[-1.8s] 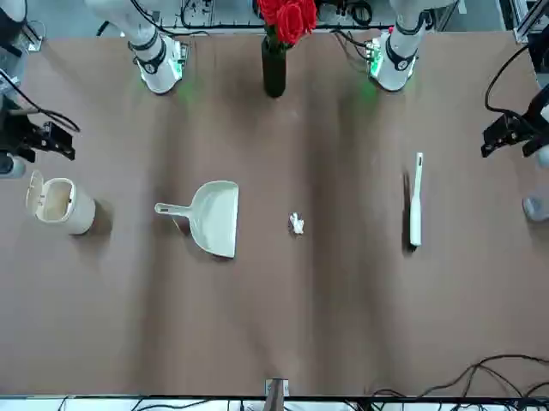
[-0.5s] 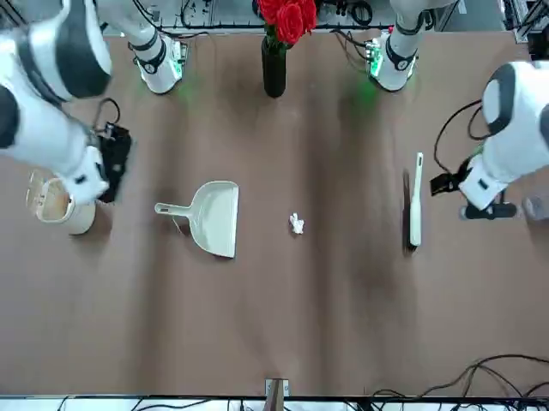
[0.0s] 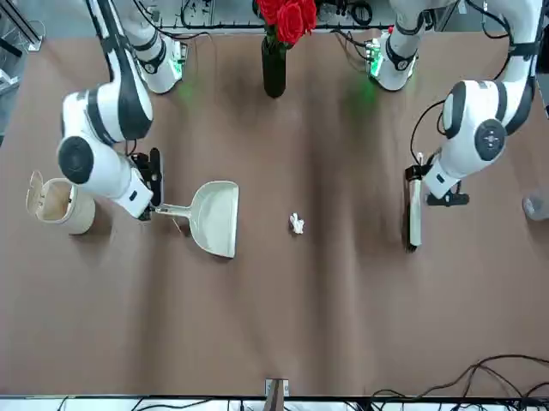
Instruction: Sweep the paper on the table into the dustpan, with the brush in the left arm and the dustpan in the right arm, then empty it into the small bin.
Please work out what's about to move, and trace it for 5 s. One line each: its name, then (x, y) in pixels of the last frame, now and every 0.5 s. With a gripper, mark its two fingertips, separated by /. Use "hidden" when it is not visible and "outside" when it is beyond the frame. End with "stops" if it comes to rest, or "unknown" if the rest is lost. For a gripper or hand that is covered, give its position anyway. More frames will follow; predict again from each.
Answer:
pale green dustpan: (209, 217) (209, 217) (209, 217) (209, 217) (209, 217) (209, 214) (209, 208) (219, 206) (238, 202) (248, 203) (256, 205)
pale green hand brush: (415, 206) (415, 206) (415, 206) (415, 206) (419, 214) (411, 220) (385, 220) (353, 223) (332, 211) (315, 203) (298, 196)
crumpled white paper: (297, 223) (297, 223) (297, 223) (297, 223) (297, 223) (297, 223) (297, 223) (297, 223) (297, 223) (296, 223) (285, 223)
left gripper: (153, 213)/(160, 185) (161, 218)/(166, 196) (172, 220)/(175, 203) (176, 217)/(177, 207) (177, 215)/(178, 207) (178, 215)/(178, 207) (178, 215)/(178, 207) (189, 212)/(189, 205) (210, 201)/(211, 193) (221, 198)/(223, 190) (231, 197)/(232, 189)
right gripper: (409, 180)/(426, 183) (410, 178)/(424, 180) (412, 178)/(422, 180) (413, 179)/(421, 180) (414, 183)/(422, 184) (406, 187)/(414, 187) (383, 187)/(390, 187) (350, 190)/(358, 190) (329, 182)/(336, 182) (312, 177)/(320, 177) (295, 171)/(303, 172)

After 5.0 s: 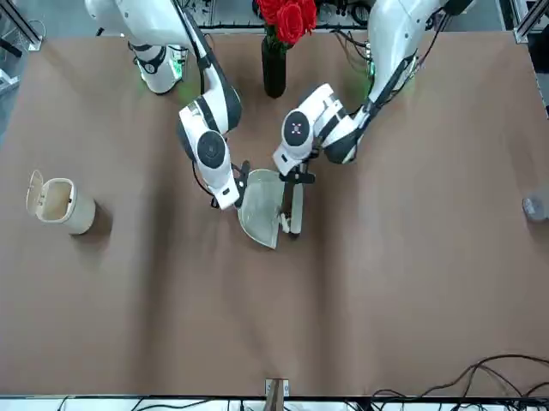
pale green dustpan: (256, 205) (257, 206) (250, 211) (241, 218) (239, 230) (236, 241) (211, 263) (172, 287) (140, 296) (118, 284) (98, 271)
pale green hand brush: (298, 196) (281, 197) (297, 211) (329, 230) (382, 239) (423, 237) (411, 220) (410, 218) (411, 218) (408, 218) (405, 218)
crumpled white paper: (285, 223) (266, 224) (257, 229) (250, 235) (246, 249) (240, 261) (207, 285) (160, 304) (124, 306) (99, 286) (76, 266)
left gripper: (231, 197)/(232, 189) (233, 197)/(235, 189) (225, 201)/(227, 194) (213, 206)/(215, 199) (206, 213)/(210, 205) (202, 216)/(207, 209) (180, 225)/(187, 220) (163, 232)/(172, 230) (153, 238)/(162, 239) (143, 242)/(148, 238) (132, 241)/(135, 232)
right gripper: (295, 171)/(303, 172) (279, 170)/(287, 171) (293, 184)/(301, 184) (322, 202)/(329, 201) (373, 206)/(381, 205) (415, 203)/(423, 201) (406, 188)/(413, 188) (405, 187)/(412, 187) (405, 187)/(413, 187) (403, 186)/(413, 187) (401, 186)/(412, 187)

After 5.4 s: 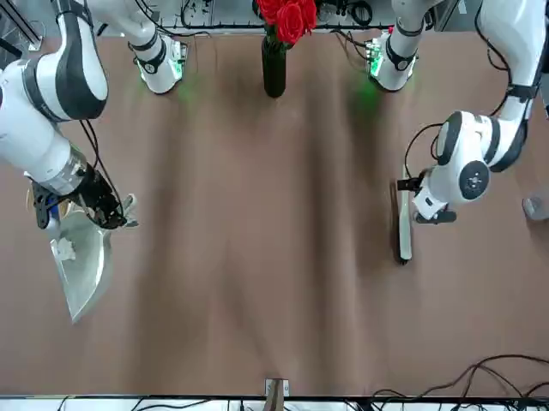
pale green dustpan: (87, 258) (92, 236) (86, 226) (84, 223) (82, 220) (81, 215) (77, 211) (76, 204) (74, 198) (73, 196) (74, 192)
crumpled white paper: (64, 250) (73, 229) (66, 219) (63, 216) (62, 215) (62, 213) (59, 210) (59, 204) (59, 199) (56, 197) (59, 193)
left gripper: (121, 224)/(124, 216) (124, 205)/(128, 197) (109, 192)/(114, 186) (102, 190)/(107, 183) (97, 187)/(103, 180) (94, 181)/(100, 175) (89, 176)/(96, 170) (88, 168)/(95, 163) (86, 162)/(93, 157) (83, 159)/(90, 154) (83, 155)/(90, 150)
right gripper: (399, 188)/(409, 183) (436, 200)/(435, 190) (471, 187)/(469, 177) (479, 164)/(477, 155) (480, 143)/(478, 135) (485, 137)/(482, 128) (480, 137)/(478, 128) (488, 136)/(485, 128) (492, 134)/(489, 125) (487, 129)/(485, 121) (482, 128)/(480, 120)

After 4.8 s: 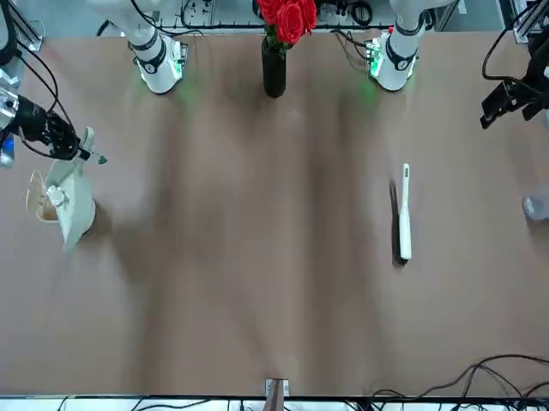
pale green dustpan: (72, 194) (73, 189) (68, 186) (65, 186) (62, 188) (60, 190) (59, 188) (60, 184) (61, 183) (64, 183) (69, 185)
crumpled white paper: (56, 195) (58, 191) (52, 190) (49, 190) (47, 192) (45, 193) (47, 192) (50, 190) (51, 188) hidden hidden
left gripper: (82, 158)/(89, 153) (80, 151)/(87, 146) (71, 145)/(78, 140) (65, 143)/(72, 138) (61, 142)/(68, 138) (58, 144)/(65, 139) (57, 142)/(64, 138) (57, 140)/(63, 136) (57, 139)/(63, 135) (59, 139)/(66, 135) (67, 141)/(74, 136)
right gripper: (484, 128)/(481, 120) (481, 128)/(478, 120) (478, 128)/(476, 120) (473, 128)/(470, 119) (468, 128)/(465, 119) (465, 128)/(461, 118) (461, 127)/(457, 118) (456, 127)/(453, 118) stops

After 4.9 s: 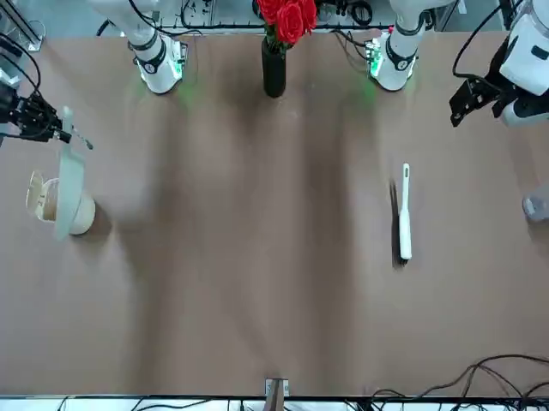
pale green dustpan: (70, 183) (76, 197) (109, 216) (134, 210) (146, 208) (159, 216) (162, 216) (164, 215) stops
left gripper: (63, 140)/(70, 136) (82, 144)/(90, 140) (102, 156)/(111, 154) (104, 173)/(111, 167) (105, 190)/(109, 182) (123, 209)/(125, 200) (126, 212)/(127, 204) (129, 215)/(130, 207) (124, 220)/(127, 206) (109, 226)/(118, 198) (94, 231)/(108, 190)
right gripper: (455, 127)/(451, 117) (460, 127)/(458, 117) (479, 128)/(476, 119) (479, 137)/(476, 129) (477, 141)/(475, 132) (479, 140)/(477, 131) (479, 145)/(477, 136) (479, 150)/(476, 142) (479, 154)/(477, 145) (480, 156)/(478, 147) (482, 158)/(480, 149)

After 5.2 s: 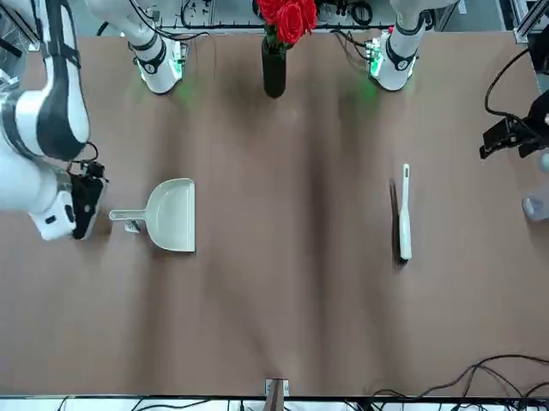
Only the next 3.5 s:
left gripper: (88, 234)/(105, 187) (75, 224)/(98, 185) (62, 214)/(91, 184) (67, 186)/(71, 173) (60, 166)/(61, 157) (50, 155)/(52, 147) (51, 154)/(53, 145) (66, 168)/(67, 159)

